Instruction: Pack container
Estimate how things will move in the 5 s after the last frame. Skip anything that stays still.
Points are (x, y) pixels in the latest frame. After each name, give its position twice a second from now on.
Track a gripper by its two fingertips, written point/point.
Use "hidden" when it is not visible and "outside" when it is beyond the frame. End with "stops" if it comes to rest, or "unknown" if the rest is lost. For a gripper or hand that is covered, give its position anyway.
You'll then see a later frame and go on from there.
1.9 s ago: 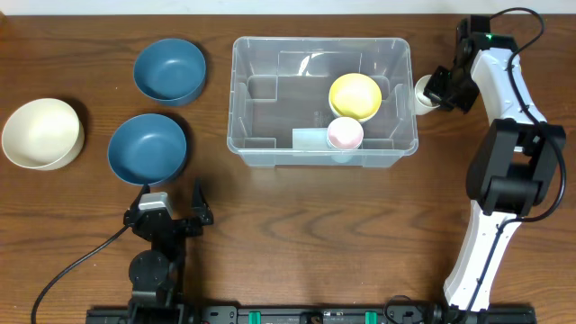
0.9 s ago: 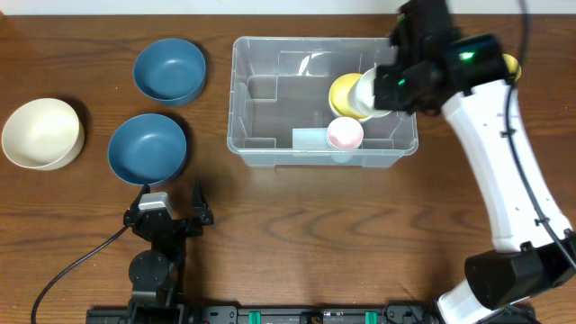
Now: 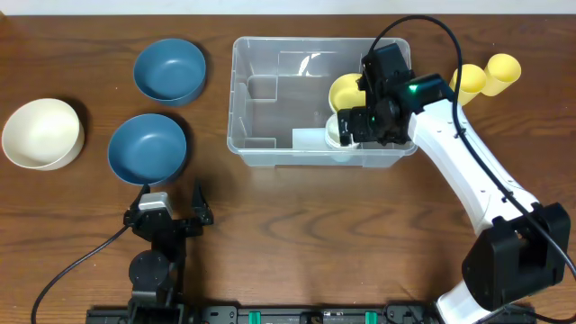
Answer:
yellow cup: (466, 86) (466, 86) (466, 86) (464, 86) (445, 81) (413, 68) (384, 73) (360, 104) (351, 118) (346, 126) (345, 128)
robot's right gripper: (343, 134)/(387, 132) (408, 64)/(449, 73) (452, 78)/(484, 98) (462, 75)/(489, 96) (466, 103)/(466, 103) (466, 76)/(466, 76) (375, 90)/(375, 90) (372, 115)/(372, 115) (345, 117)/(381, 118) (396, 55)/(435, 64) (526, 49)/(557, 76)

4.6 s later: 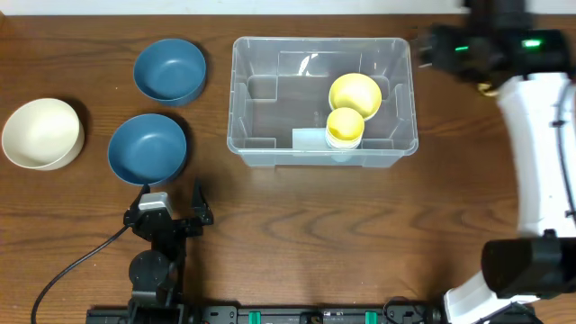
yellow cup: (500, 75) (500, 75) (500, 75) (494, 84) (488, 73) (449, 38) (368, 91) (355, 113) (346, 122) stops
robot's right gripper: (439, 47)/(477, 63) (528, 56)/(557, 82) (514, 69)/(536, 90) (507, 90)/(512, 95) (501, 92)/(501, 92) (451, 52)/(451, 52) (379, 99)/(379, 99) (374, 115)/(374, 115) (344, 120)/(383, 119) (438, 58)/(485, 75) (527, 61)/(570, 93)

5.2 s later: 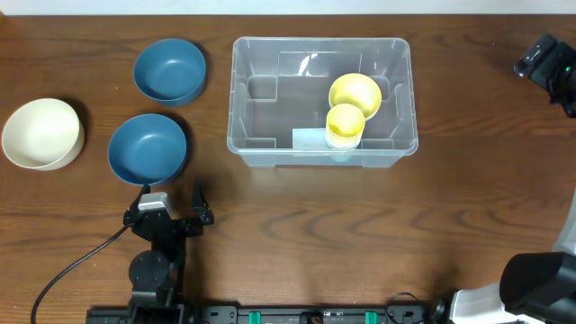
blue bowl: (148, 149) (148, 149) (148, 149) (148, 149) (144, 149) (148, 134) (195, 71) (270, 75) (291, 77) (290, 89) (288, 101)
robot's left gripper: (150, 183)/(197, 178) (123, 158)/(179, 150) (152, 137)/(199, 134) (173, 141)/(208, 140) (193, 153)/(194, 153) (178, 119)/(179, 119) (273, 87)/(274, 88) (316, 104)/(317, 104) (314, 97)/(315, 98) (304, 93)/(305, 93) (302, 93)/(313, 97)

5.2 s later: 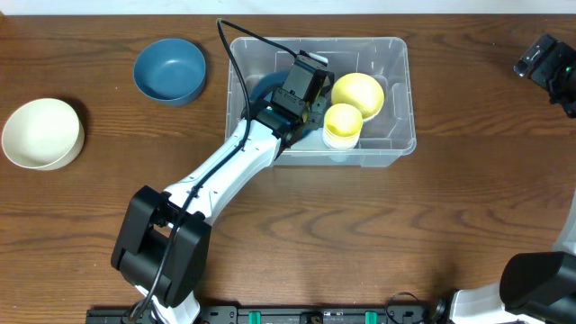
blue bowl: (169, 72) (169, 72) (169, 72) (169, 72) (164, 67) (151, 56) (184, 51) (251, 67) (273, 86) (284, 99) (288, 106)
robot's left gripper: (299, 92)/(314, 98) (286, 87)/(306, 94) (157, 48)/(187, 46) (176, 68)/(202, 73) (188, 87)/(205, 93) (187, 86)/(188, 87) (246, 53)/(247, 53) (293, 96)/(293, 97) (305, 114)/(305, 114) (310, 115)/(310, 116) (308, 110)/(315, 120)

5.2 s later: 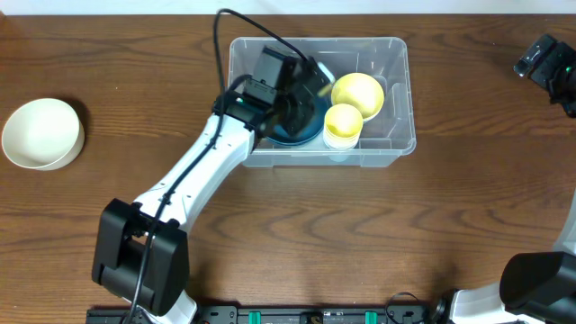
cream bowl: (43, 134) (43, 134) (43, 134) (43, 134) (51, 134) (78, 110) (164, 27) (264, 70) (286, 93) (286, 103) (284, 103)
robot's left gripper: (304, 95)/(312, 106) (119, 32)/(150, 33) (59, 78)/(86, 71) (68, 106)/(93, 100) (85, 115)/(86, 115) (103, 85)/(104, 85) (239, 49)/(240, 49) (309, 96)/(310, 97) (311, 111)/(312, 112) (297, 93)/(310, 107) (275, 71)/(283, 76)

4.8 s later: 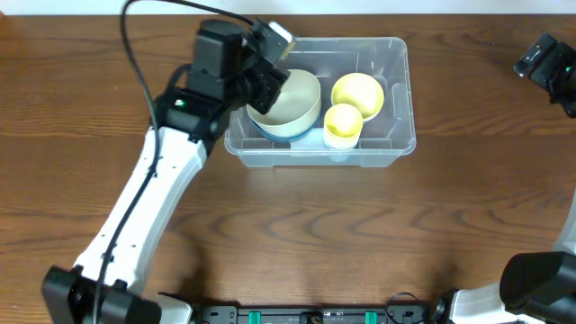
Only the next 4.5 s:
robot's left gripper: (273, 60)/(288, 73) (282, 86)/(283, 87) (312, 118)/(312, 119) (311, 129)/(312, 130) (313, 112)/(314, 112) (305, 114)/(306, 114) (301, 117)/(302, 117) (252, 87)/(296, 124) (158, 193)/(215, 230) (106, 230)/(172, 239)

